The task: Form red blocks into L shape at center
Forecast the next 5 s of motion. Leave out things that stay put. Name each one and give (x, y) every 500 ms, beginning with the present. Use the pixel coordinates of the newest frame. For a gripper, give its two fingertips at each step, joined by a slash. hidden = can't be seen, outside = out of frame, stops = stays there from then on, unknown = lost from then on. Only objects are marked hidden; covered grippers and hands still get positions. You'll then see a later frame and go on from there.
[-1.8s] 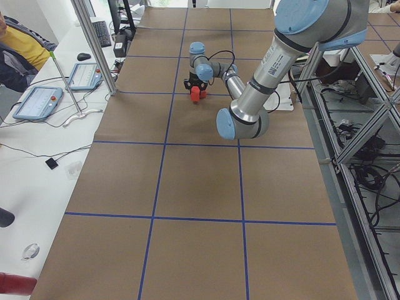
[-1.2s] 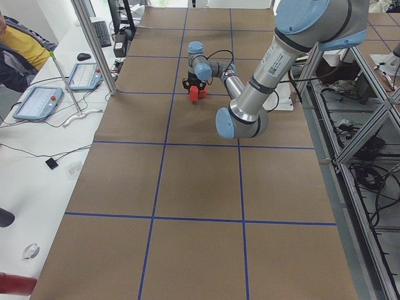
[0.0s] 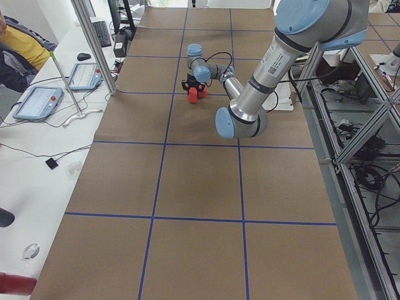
robot's left gripper: (189, 95)/(197, 96) (191, 95)/(199, 96) (191, 95)/(199, 95) (190, 94)/(198, 95) (190, 94)/(198, 95) (190, 94)/(198, 94) (190, 94)/(198, 95) (190, 94)/(198, 95) (188, 94)/(201, 94) (187, 91)/(200, 91) (169, 100)/(184, 97)

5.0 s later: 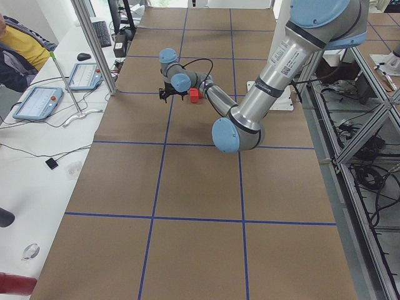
robot's left gripper: (168, 101)/(183, 99) (149, 139)/(163, 130) (151, 197)/(162, 180) (164, 227)/(171, 205) (171, 219)/(176, 197) (172, 212)/(177, 190) (174, 214)/(179, 192) stops

